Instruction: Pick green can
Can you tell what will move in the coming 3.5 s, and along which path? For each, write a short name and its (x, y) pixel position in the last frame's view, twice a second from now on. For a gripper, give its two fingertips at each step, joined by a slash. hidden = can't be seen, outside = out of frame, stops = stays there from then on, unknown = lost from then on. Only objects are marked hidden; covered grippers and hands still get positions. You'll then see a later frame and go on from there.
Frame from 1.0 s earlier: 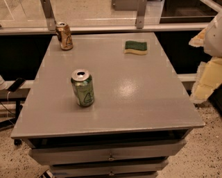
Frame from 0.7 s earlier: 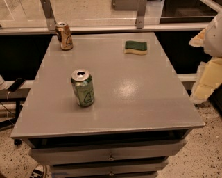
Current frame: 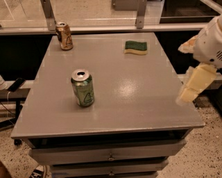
green can: (83, 88) (83, 88) (83, 88) (81, 89) (76, 91) (81, 81) (85, 70) (88, 64)
robot gripper: (179, 49)/(179, 102) (149, 65)/(146, 111) (119, 72)/(113, 114) (92, 72)/(82, 111) (70, 73)/(59, 107) (74, 66)/(65, 93) (77, 59)/(71, 78) (80, 54)/(76, 68)

